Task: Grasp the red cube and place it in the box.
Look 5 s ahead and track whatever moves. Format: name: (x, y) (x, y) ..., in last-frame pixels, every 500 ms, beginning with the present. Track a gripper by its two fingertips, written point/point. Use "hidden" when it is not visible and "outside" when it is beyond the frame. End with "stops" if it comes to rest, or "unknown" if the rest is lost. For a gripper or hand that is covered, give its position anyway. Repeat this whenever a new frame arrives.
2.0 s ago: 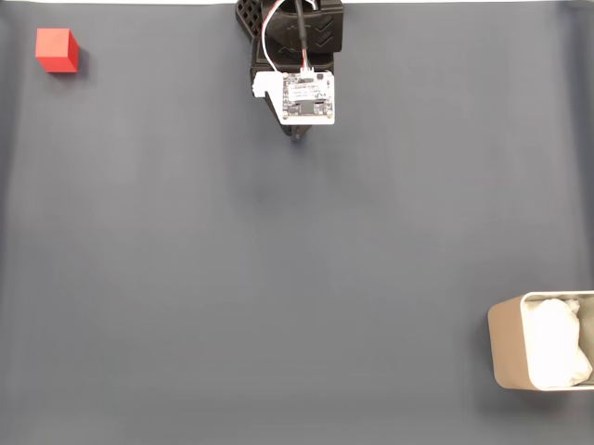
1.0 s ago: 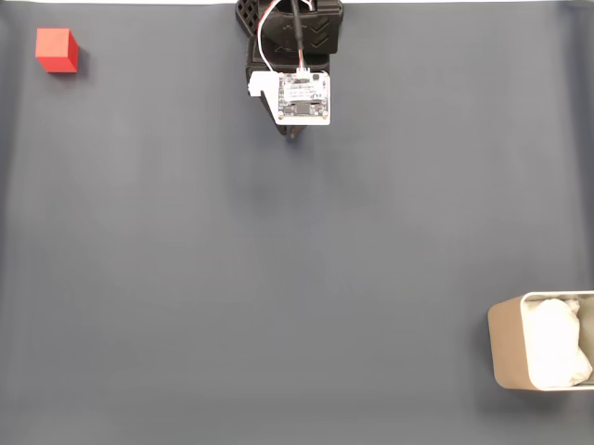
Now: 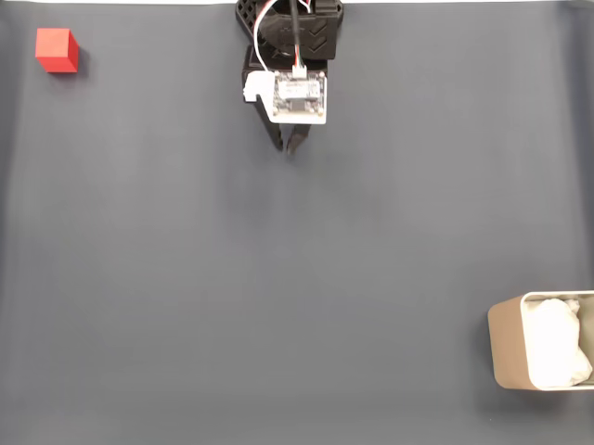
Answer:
black two-finger gripper: (280, 149)/(290, 153) (285, 158)/(301, 158) (283, 169)/(298, 170) (209, 166)/(221, 170) (115, 121)/(124, 130) (21, 67)/(27, 80) (0, 22)/(0, 37) outside outside outside (25, 0)/(31, 19)

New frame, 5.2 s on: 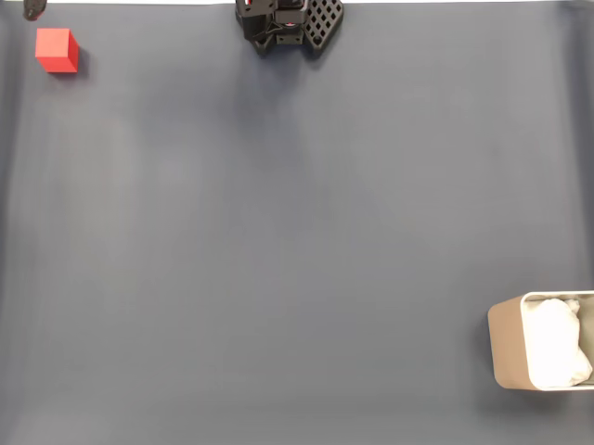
black two-finger gripper: (25, 0)/(31, 19) (27, 0)/(27, 38) (38, 0)/(35, 54) (45, 1)/(40, 66) (49, 9)/(41, 77) (56, 24)/(46, 86) (61, 33)/(50, 92) (63, 38)/(53, 96) (64, 41)/(55, 99) (66, 43)/(57, 101) (67, 46)/(59, 96)

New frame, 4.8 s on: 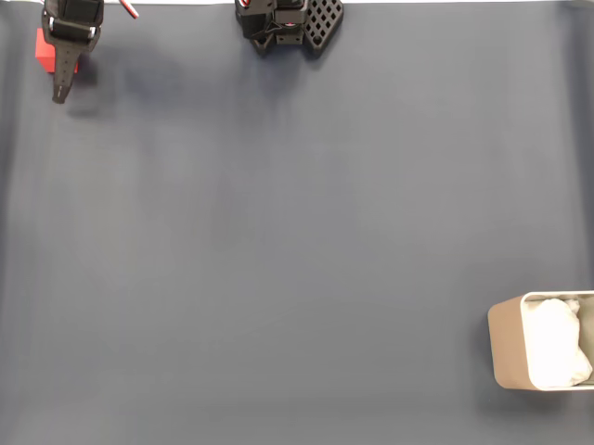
red cube: (57, 50) (57, 52) (57, 53) (58, 55) (52, 73) (39, 106) (69, 149) (128, 198) (187, 247) (268, 272) (355, 280)
black two-finger gripper: (67, 44)/(58, 102) (68, 47)/(59, 88) (68, 49)/(62, 80) (68, 52)/(63, 80) (61, 69)/(59, 98) (43, 103)/(49, 133) (66, 147)/(84, 173) (116, 196)/(148, 218) (167, 246)/(212, 262) (243, 274)/(295, 282) (329, 287)/(381, 284)

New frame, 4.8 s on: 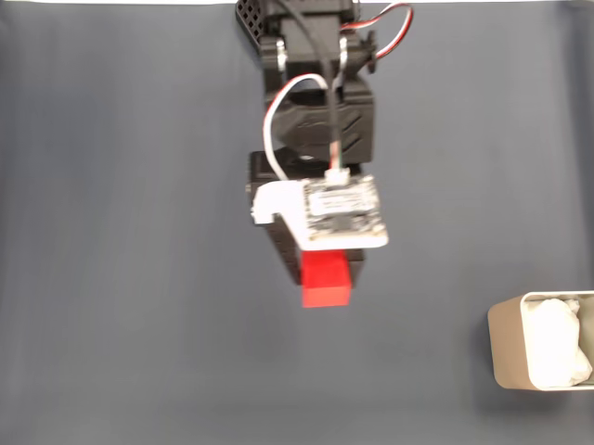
red cube: (326, 276) (399, 285) (472, 293) (539, 303) (574, 317) (586, 327) (583, 333) (581, 335) (580, 336) (550, 342) (541, 349)
black two-finger gripper: (300, 283)/(353, 284) (372, 294)/(424, 285) (445, 306)/(495, 286) (512, 319)/(561, 290) (549, 334)/(592, 304) (562, 344)/(592, 314) (558, 349)/(592, 320) (558, 352)/(592, 322) (557, 353)/(592, 323) (560, 352)/(592, 313) (561, 353)/(592, 310)

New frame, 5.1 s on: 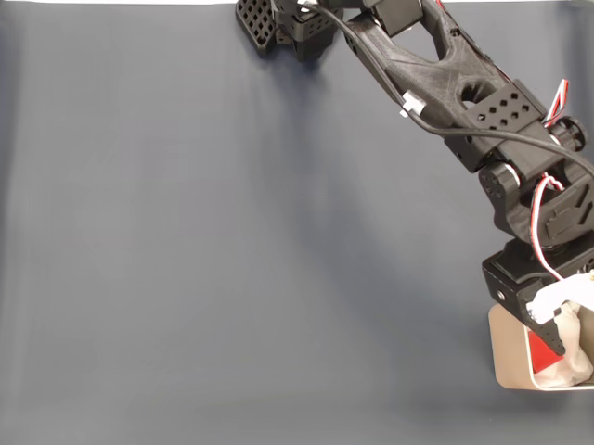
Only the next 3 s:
black two-finger gripper: (562, 353)/(592, 310) (566, 352)/(592, 310) (531, 363)/(571, 352) (289, 332)/(303, 333) (293, 194)/(304, 195) (292, 164)/(302, 166) (291, 134)/(299, 138)

